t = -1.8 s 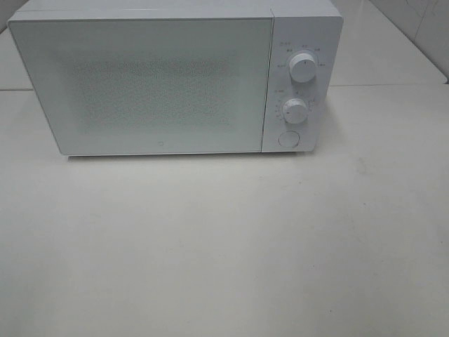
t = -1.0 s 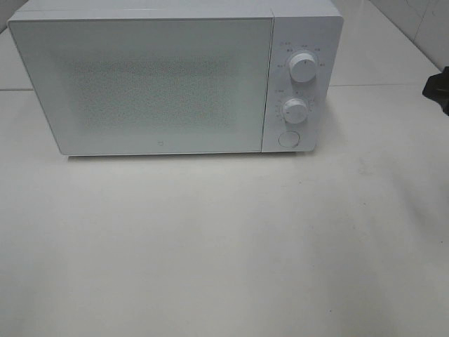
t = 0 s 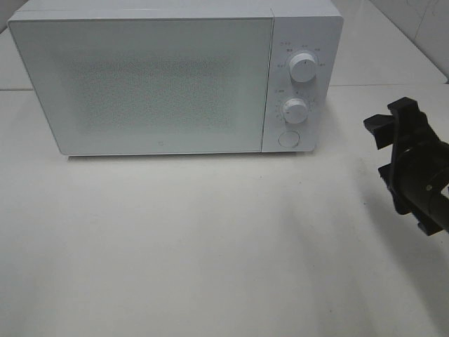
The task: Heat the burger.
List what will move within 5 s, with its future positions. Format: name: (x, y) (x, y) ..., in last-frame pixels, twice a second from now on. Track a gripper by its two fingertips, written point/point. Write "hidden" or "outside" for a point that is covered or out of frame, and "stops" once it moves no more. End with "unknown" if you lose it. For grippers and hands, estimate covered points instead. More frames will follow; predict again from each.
white microwave door: (149, 86) (149, 86) (149, 86) (149, 86) (149, 86) (149, 86) (149, 86) (149, 86) (149, 86) (149, 86) (130, 119)
right gripper: (366, 121)/(366, 126) (302, 131)/(300, 136) (298, 145)/(297, 150) (310, 154)/(309, 159) (307, 150)/(306, 155) (294, 141)/(293, 146) (291, 138)/(290, 143) stops

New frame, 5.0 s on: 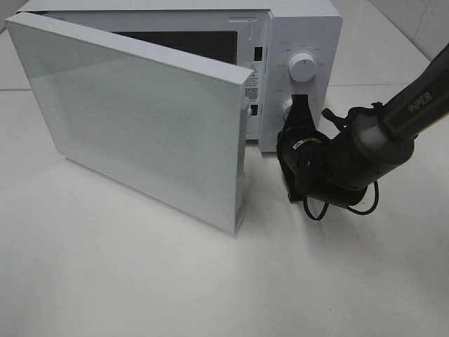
white microwave door: (130, 119) (88, 154) (45, 173) (41, 176) stops
right gripper: (288, 137)/(287, 142) (288, 136)/(288, 141) (289, 135)/(288, 140) (289, 145)/(288, 151) (285, 160)/(282, 166) (288, 183)/(281, 192) (327, 190)/(319, 196) (330, 179)/(319, 185) (305, 160)/(293, 167) (284, 153)/(271, 163) (257, 143)/(247, 159)

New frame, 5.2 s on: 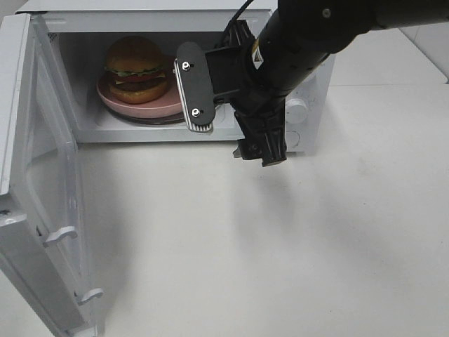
pink plate: (152, 87) (152, 87) (152, 87) (152, 87) (152, 87) (152, 87) (152, 87) (156, 88) (169, 92) (168, 101) (165, 114)
burger: (136, 70) (136, 70) (136, 70) (136, 70) (136, 70) (136, 70) (136, 70) (139, 70) (150, 73) (146, 82) (140, 99)
right gripper: (244, 136)/(236, 154) (224, 126)/(217, 151) (201, 113)/(195, 141) (182, 106)/(177, 135) (169, 100)/(165, 128) (166, 94)/(163, 120) (166, 98)/(164, 117) (167, 106)/(166, 116) (173, 109)/(172, 117) (180, 118)/(179, 126) (186, 134)/(185, 142)

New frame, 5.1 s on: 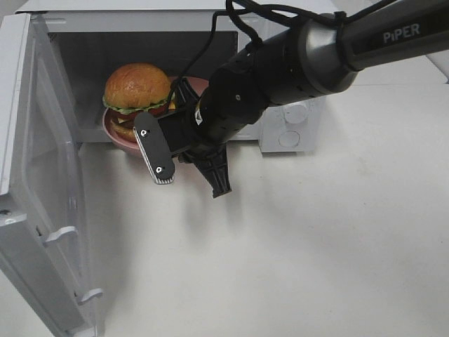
pink plate: (165, 117) (175, 125) (194, 134) (228, 147) (269, 166) (328, 168) (387, 153) (414, 140) hidden hidden (436, 235)
burger: (139, 103) (149, 110) (166, 116) (196, 126) (237, 142) (297, 139) (369, 118) (423, 110) (446, 131) hidden hidden
right gripper: (187, 137)/(187, 145) (204, 146)/(203, 154) (230, 155)/(229, 164) (273, 173)/(271, 181) (322, 196)/(319, 204) (383, 202)/(380, 210) (435, 187)/(433, 195) (447, 178)/(446, 187) (446, 191)/(445, 199) (436, 214)/(435, 223) (429, 232)/(428, 240)

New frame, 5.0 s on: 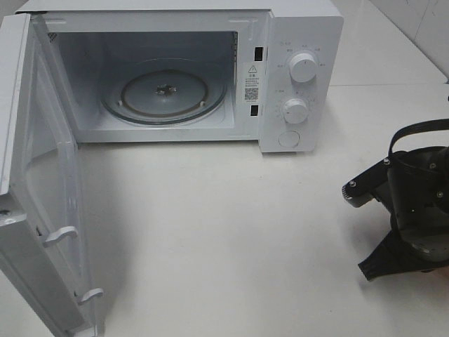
right gripper: (429, 232)/(428, 240) (427, 234)/(424, 245) (413, 226)/(405, 252) (415, 239)/(409, 267) outside outside outside outside outside outside outside

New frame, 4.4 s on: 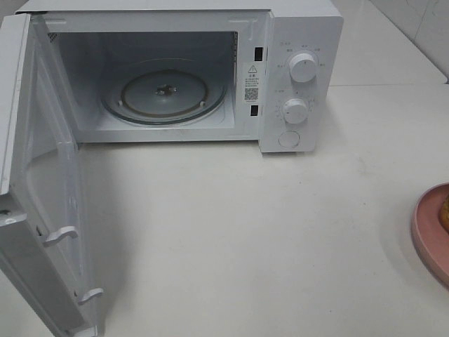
white microwave door: (41, 176) (41, 176) (41, 176) (41, 176) (41, 176) (41, 176) (41, 176) (75, 161) (112, 140) (133, 117) (144, 98)
left gripper: outside outside outside outside outside outside outside (46, 127)/(49, 133) (85, 113)/(89, 119) (145, 93)/(149, 97) (182, 67)/(187, 70)

